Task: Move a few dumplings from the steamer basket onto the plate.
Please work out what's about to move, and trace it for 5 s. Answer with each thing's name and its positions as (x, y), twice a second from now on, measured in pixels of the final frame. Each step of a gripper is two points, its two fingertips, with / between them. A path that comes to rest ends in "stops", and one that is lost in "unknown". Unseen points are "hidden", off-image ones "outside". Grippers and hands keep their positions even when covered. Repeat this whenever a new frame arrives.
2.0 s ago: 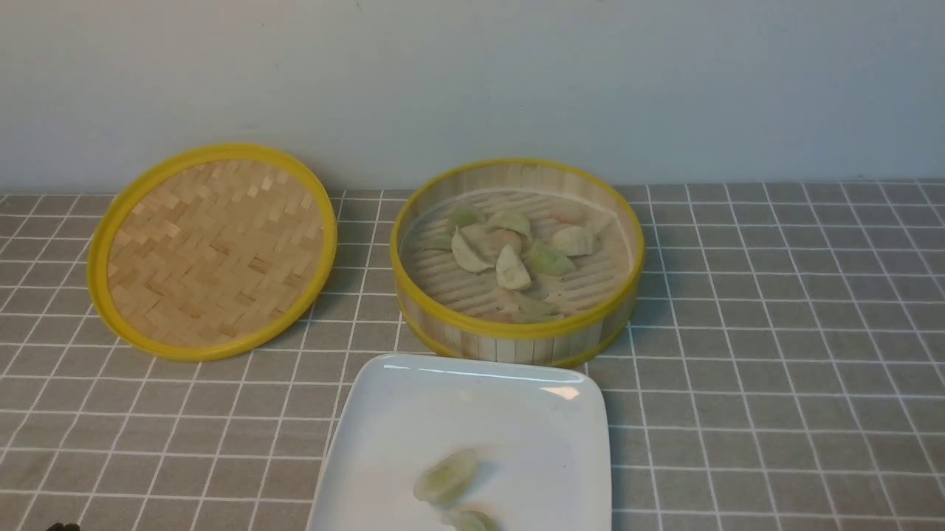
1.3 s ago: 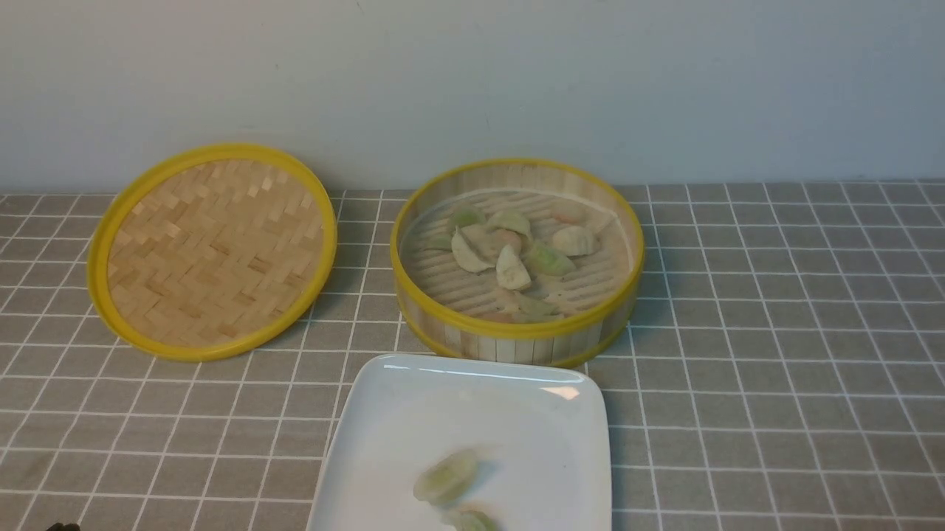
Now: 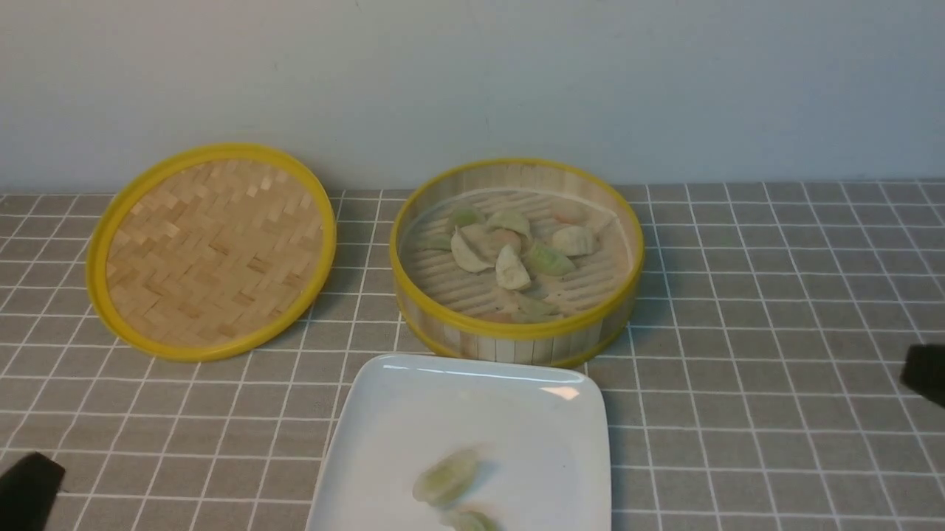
green dumpling: (549, 260) (549, 260) (549, 260) (545, 248) (540, 233) (526, 326) (508, 491) (517, 507) stops
robot's left gripper: (60, 475)/(60, 475) (131, 402)/(131, 402) (292, 348)/(292, 348) (317, 362)/(317, 362) (319, 353)/(319, 353) (320, 352)/(320, 352) (340, 280)/(340, 280) (406, 212)/(406, 212) (439, 226)/(455, 233) (454, 231)/(490, 249) (474, 238)/(481, 242)
robot's right gripper: (923, 371)/(923, 371) (802, 186)/(803, 186) (649, 176)/(650, 176) (548, 249)/(579, 238) (551, 271)/(565, 266) (569, 215)/(586, 211) (508, 480)/(537, 459) (537, 465)/(568, 442) (665, 345)/(665, 345) (716, 315)/(717, 314) (724, 323)/(724, 323)

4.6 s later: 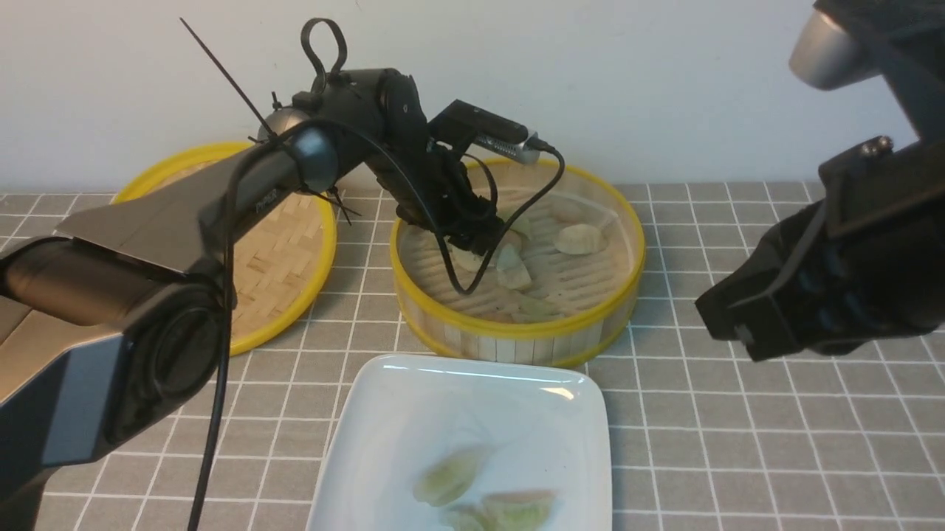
white dumpling: (468, 252) (464, 238) (453, 212) (454, 282) (471, 425) (470, 428) stops
robot's left gripper: (456, 233)/(487, 249) (471, 243)/(478, 247) (450, 171)/(457, 176) (439, 280)/(447, 283) (475, 395)/(494, 407) (509, 311)/(525, 320) (453, 162)/(453, 162) (212, 277)/(212, 277) (137, 401)/(137, 401) (122, 379)/(122, 379) (49, 498)/(49, 498)
robot's right gripper: (718, 315)/(718, 315) (724, 323)/(725, 323) (726, 326)/(727, 326) (779, 295)/(780, 295) (942, 261)/(942, 261) outside outside outside stops

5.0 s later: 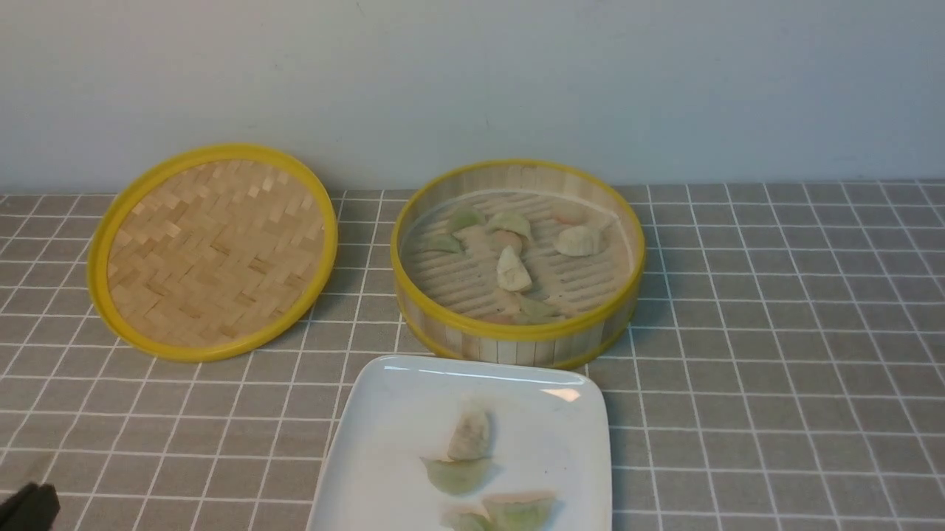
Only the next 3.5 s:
robot's left gripper: (49, 498)/(49, 498) outside stops

